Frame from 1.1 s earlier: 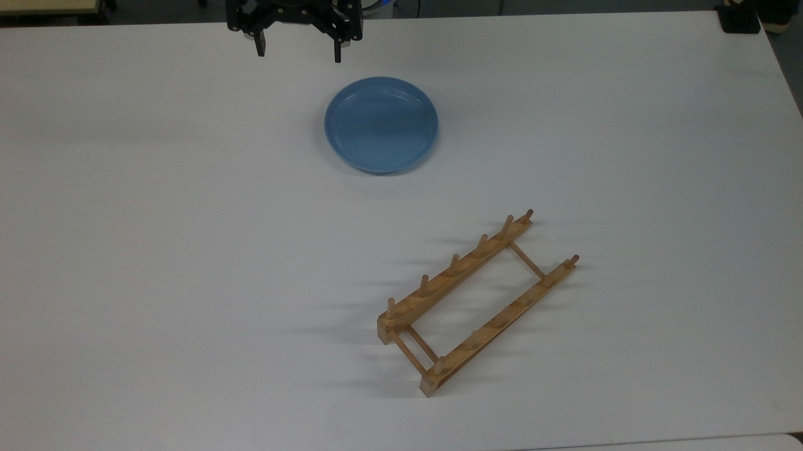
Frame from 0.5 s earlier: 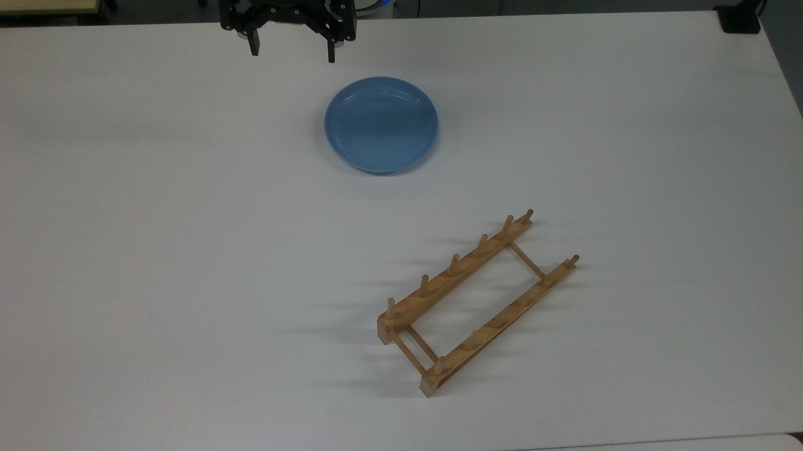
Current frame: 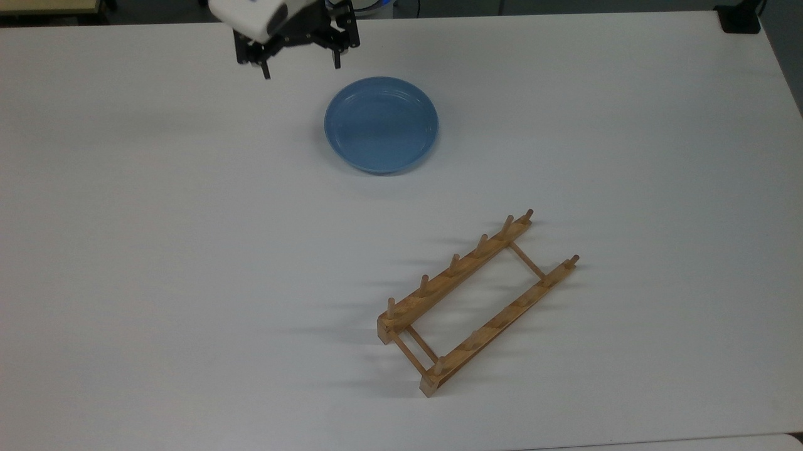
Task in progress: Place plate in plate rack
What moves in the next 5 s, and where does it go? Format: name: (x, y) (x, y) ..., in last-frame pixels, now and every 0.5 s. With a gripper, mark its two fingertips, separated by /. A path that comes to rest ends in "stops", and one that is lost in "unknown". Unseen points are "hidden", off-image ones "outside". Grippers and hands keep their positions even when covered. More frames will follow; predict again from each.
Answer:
blue plate: (381, 125) (381, 125) (381, 125) (383, 126) (395, 116) (420, 119) (447, 164) (470, 205) (488, 226) (495, 247) (494, 267)
black two-finger gripper: (267, 78)/(338, 68) (290, 122)/(347, 103) (311, 145)/(352, 128) (325, 142)/(344, 134) (336, 130)/(342, 128) (350, 121)/(358, 118) (374, 134)/(384, 134) (403, 151)/(413, 154) (425, 165)/(435, 170) (437, 187)/(445, 192) (440, 207)/(449, 213)

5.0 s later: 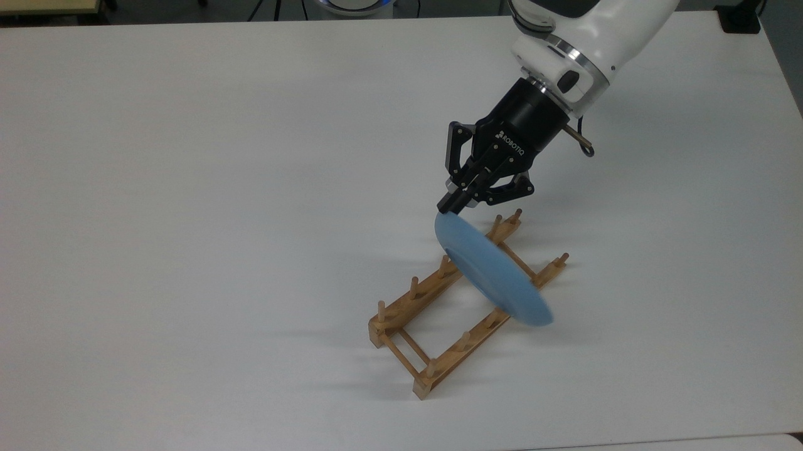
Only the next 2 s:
black two-finger gripper: (440, 208)/(449, 214) (437, 196)/(470, 221) (452, 150)/(521, 189) (391, 93)/(471, 106) (295, 41)/(376, 43)

